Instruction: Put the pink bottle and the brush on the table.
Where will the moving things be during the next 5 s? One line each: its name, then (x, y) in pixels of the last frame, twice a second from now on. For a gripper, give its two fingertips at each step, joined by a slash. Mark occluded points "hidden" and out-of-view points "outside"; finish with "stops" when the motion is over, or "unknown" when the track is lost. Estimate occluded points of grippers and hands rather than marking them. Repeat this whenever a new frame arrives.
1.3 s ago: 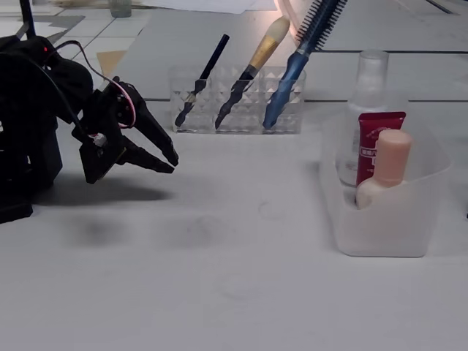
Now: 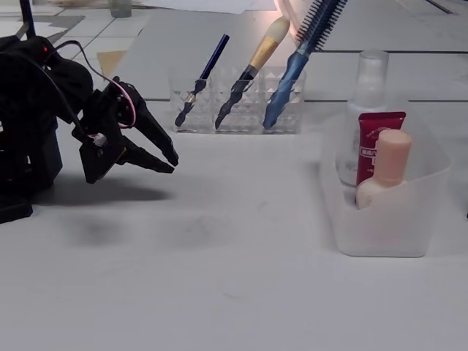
gripper: (174, 170)/(174, 170) (174, 170)/(174, 170) (174, 170)/(174, 170) (174, 170)/(174, 170) (174, 170)/(174, 170) (174, 170)/(174, 170) (174, 170)/(174, 170) (171, 172)/(171, 172) (174, 143)/(174, 143) (180, 128)/(180, 128) (208, 118)/(208, 118)

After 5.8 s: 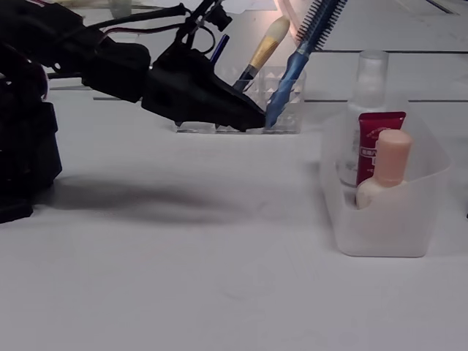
gripper: (263, 127)/(263, 127) (288, 133)/(288, 133) (319, 139)/(320, 129) (345, 147)/(345, 126) (374, 151)/(371, 129) (391, 166)/(387, 140) (406, 181)/(400, 150) (425, 174)/(416, 147) (432, 176)/(423, 154) (433, 161)/(424, 144) (430, 171)/(423, 158)

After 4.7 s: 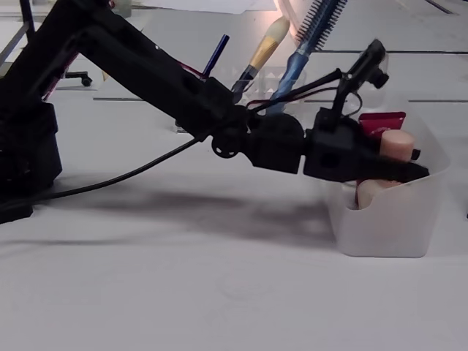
pink bottle: (386, 186) (387, 186) (385, 180) (381, 164) (369, 147) (325, 123) (282, 100) (229, 114) (170, 153) (111, 193) (78, 224)
gripper: (430, 170)/(422, 154) (429, 166)/(425, 157) (431, 161)/(427, 155) (417, 167)/(415, 159) (424, 97)/(421, 90) (401, 52)/(398, 47) (336, 51)/(336, 46) (264, 92)/(269, 87) (178, 156)/(192, 152) (95, 196)/(118, 191) (59, 203)/(86, 196)

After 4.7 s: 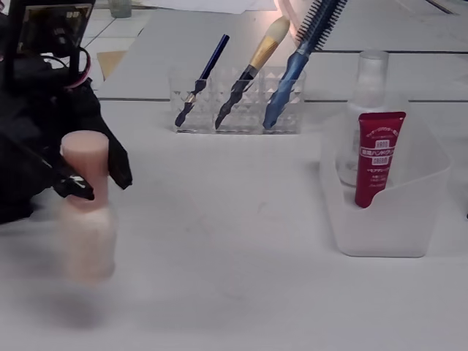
pink bottle: (87, 208) (72, 235) (57, 261) (60, 275) (62, 284) (62, 286) (62, 286) (61, 285) stops
gripper: (88, 196)/(112, 189) (39, 218)/(68, 212) (41, 244)/(69, 237) (47, 274)/(74, 266) (47, 274)/(74, 266) (47, 283)/(73, 275) (49, 293)/(78, 285) (48, 300)/(120, 277) (44, 285)/(161, 252) (37, 259)/(169, 233) (35, 243)/(176, 221)

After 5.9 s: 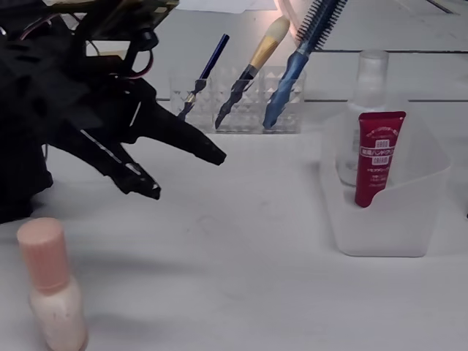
makeup brush with black and gold handle: (252, 70) (252, 70) (252, 70) (252, 70) (252, 70) (252, 70) (252, 70) (252, 70) (251, 68) (250, 57) (247, 30)
gripper: (158, 194)/(228, 173) (248, 124)/(264, 106) (267, 84)/(250, 74) (280, 51)/(254, 44) (284, 61)/(260, 52) (281, 60)/(260, 51) (279, 57)/(263, 51) (280, 55)/(270, 51) (279, 54)/(275, 52) (276, 54)/(272, 52) (273, 25)/(271, 24)

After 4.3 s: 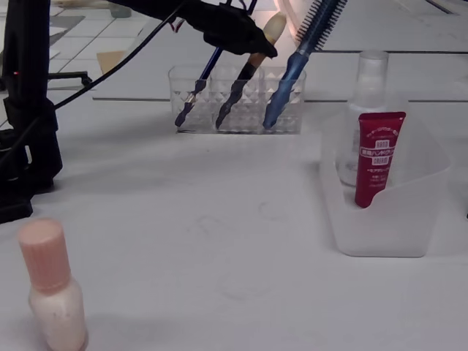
makeup brush with black and gold handle: (251, 67) (248, 40) (245, 14) (231, 18) (210, 43) (188, 68) (161, 117) (131, 184) (100, 220) (93, 235) (92, 246)
gripper: (278, 57)/(274, 55) (275, 36)/(271, 34) outside outside outside (244, 39)/(244, 38) (184, 130)/(185, 128) (173, 188)/(175, 186) (140, 238)/(142, 236) (139, 251)/(141, 249) (131, 268)/(133, 265)

